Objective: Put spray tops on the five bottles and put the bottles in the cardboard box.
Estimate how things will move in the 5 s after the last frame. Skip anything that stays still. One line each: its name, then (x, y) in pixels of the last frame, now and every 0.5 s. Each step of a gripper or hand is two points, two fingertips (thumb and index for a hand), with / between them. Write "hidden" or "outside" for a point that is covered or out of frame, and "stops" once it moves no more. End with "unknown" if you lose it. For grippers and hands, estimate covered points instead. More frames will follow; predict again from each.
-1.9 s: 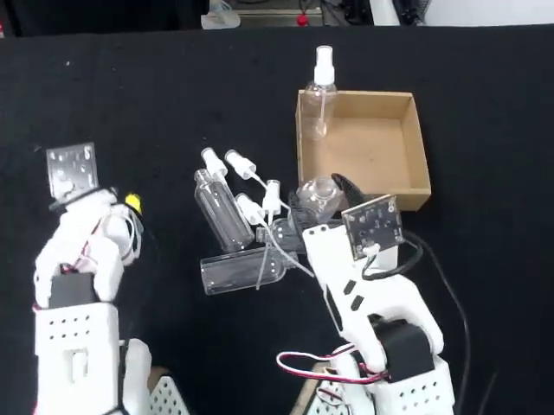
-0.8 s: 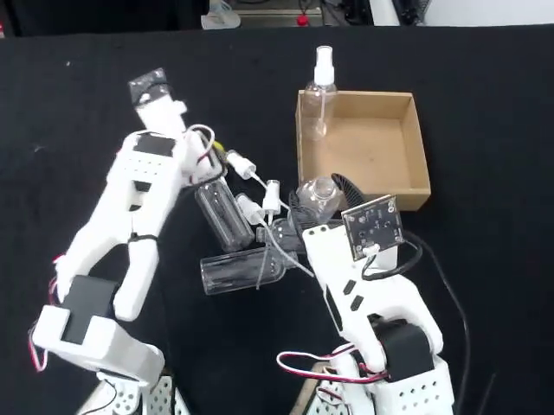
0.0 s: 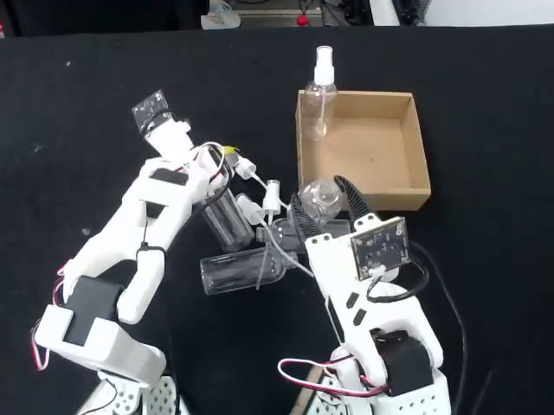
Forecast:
white spray top: (221, 176) (211, 184) (202, 182) (108, 140) hidden (48, 241) (54, 278) (54, 280) (55, 282) stops
clear plastic bottle: (223, 213) (215, 226) (214, 234) stops
left gripper: (210, 169)/(236, 150) (203, 177)/(224, 165) (194, 173)/(213, 162) (95, 138)/(113, 124) (36, 199)/(52, 187) (47, 265)/(61, 261) (52, 288)/(63, 284) (55, 292)/(67, 289) (58, 295)/(70, 295) (61, 298)/(73, 300) (62, 298)/(74, 299)

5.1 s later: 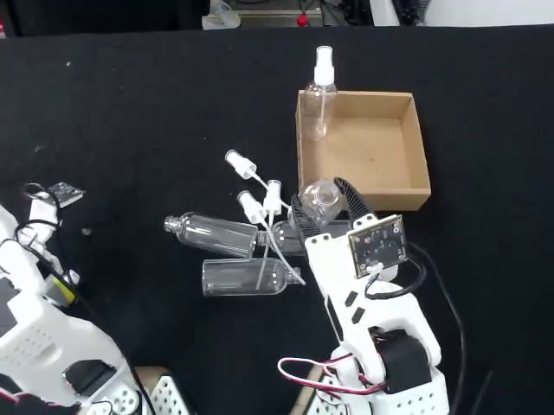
clear plastic bottle: (318, 203) (295, 215) (274, 225) (270, 227) stops
white spray top: (59, 284) hidden (210, 132) (253, 133) (282, 135) (282, 136) (282, 137) (270, 157) (255, 176) (272, 192) (275, 212)
left gripper: (62, 297)/(74, 299) (91, 221)/(114, 225) (167, 133)/(203, 141) (246, 104)/(284, 115) (277, 105)/(314, 117) (277, 106)/(314, 118) (278, 106)/(315, 118) (263, 132)/(298, 143) (243, 156)/(276, 165) (264, 175)/(298, 186) (256, 172)/(290, 183)
right gripper: (293, 195)/(335, 177) (270, 210)/(308, 188) (248, 225)/(283, 198) (245, 228)/(279, 200) (245, 228)/(279, 200) (245, 228)/(279, 200) (245, 228)/(279, 200) (244, 229)/(278, 200) (243, 229)/(277, 201) (245, 232)/(278, 204) (245, 233)/(279, 205)

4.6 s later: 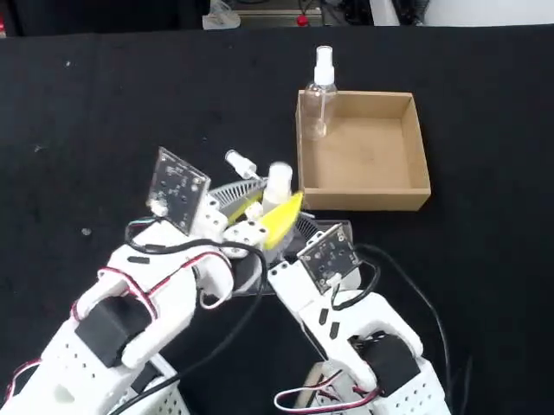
clear plastic bottle: (271, 231) (271, 231) (271, 231) (272, 231) (272, 231) (298, 218) (339, 195) (362, 159) (366, 131) (361, 128) (356, 125)
white spray top: (276, 195) (274, 216) (274, 225) (276, 224) (276, 224) (304, 206) (350, 185) (374, 150) (376, 119) (369, 115) (362, 111)
left gripper: (269, 180)/(303, 192) (253, 170)/(286, 180) (239, 174)/(273, 185) (244, 191)/(279, 204) (245, 190)/(278, 204) (146, 165)/(183, 169) (96, 182)/(121, 180) (107, 208)/(122, 206) (111, 213)/(125, 212) stops
right gripper: (245, 233)/(279, 205) (245, 233)/(279, 205) (245, 233)/(279, 205) (245, 233)/(280, 205) (246, 233)/(280, 205) (274, 213)/(315, 191) (318, 183)/(366, 169) (342, 144)/(389, 137) (347, 117)/(392, 113) (342, 115)/(385, 112) (337, 112)/(377, 110)

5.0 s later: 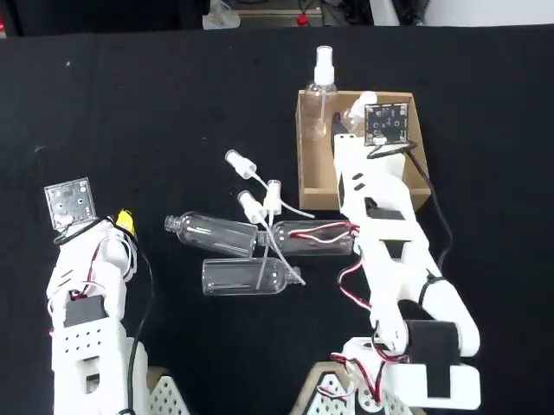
clear plastic bottle: (356, 125) (354, 120) (352, 115) (351, 113) (351, 110) (353, 109) (356, 109) (357, 107) stops
white spray top: (362, 111) (361, 105) (361, 99) (360, 96) (359, 92) (362, 90) (365, 90) (366, 88) (366, 86) (366, 83) (366, 81)
right gripper: (337, 112)/(377, 110) (338, 105)/(376, 104) (338, 98)/(375, 98) (338, 96)/(374, 96) (338, 94)/(373, 93) (340, 93)/(375, 92) (342, 92)/(378, 92) (343, 91)/(379, 90) stops

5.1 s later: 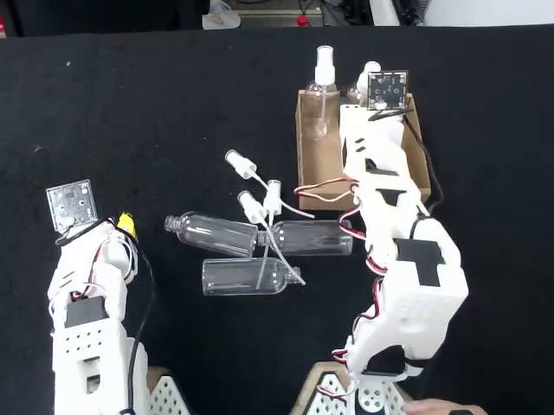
clear plastic bottle: (357, 103) (357, 102) (357, 101) (363, 105) (366, 109) stops
right gripper: (344, 86)/(380, 86) (344, 85)/(380, 84) (345, 84)/(381, 83) (345, 85)/(389, 83) (350, 86)/(393, 84) (357, 85)/(399, 86) (374, 100)/(404, 99) (392, 111)/(412, 113) (403, 118)/(416, 122) (403, 117)/(414, 122) (397, 115)/(407, 122)
human hand: (407, 413)/(404, 405) (406, 413)/(404, 406) (405, 413)/(404, 407) (405, 411)/(442, 394) (410, 411)/(450, 395) outside outside outside outside outside (433, 396)/(451, 404)

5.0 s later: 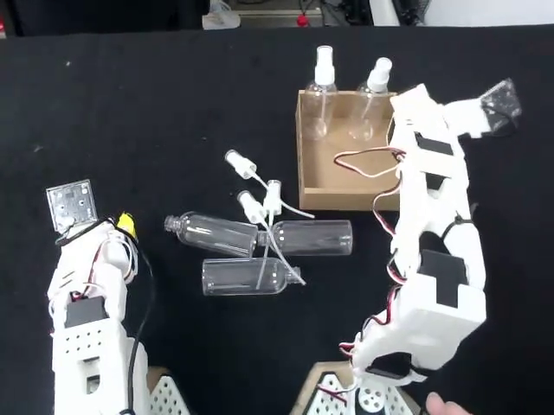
clear plastic bottle: (368, 112) (367, 112) (367, 112) (364, 110) (363, 112) (364, 112) (364, 112) (359, 111) (358, 111) (357, 110) (353, 110)
white spray top: (377, 85) (376, 85) (376, 85) (371, 82) (372, 85) (372, 85) (372, 85) (367, 83) (366, 83) stops
right gripper: (397, 115)/(407, 122) (387, 117)/(395, 124) (385, 117)/(392, 124) (380, 117)/(387, 124) (381, 119)/(388, 127) (380, 121)/(388, 129) (378, 121)/(386, 128) (373, 120)/(381, 127) (371, 120)/(379, 127) (371, 120)/(378, 127) (366, 120)/(374, 127)
human hand: (433, 396)/(451, 404) outside (406, 411)/(422, 413) outside (422, 406)/(442, 413) (407, 407)/(424, 413) (388, 410)/(415, 413) (382, 411)/(415, 413) (380, 412)/(415, 413) outside outside

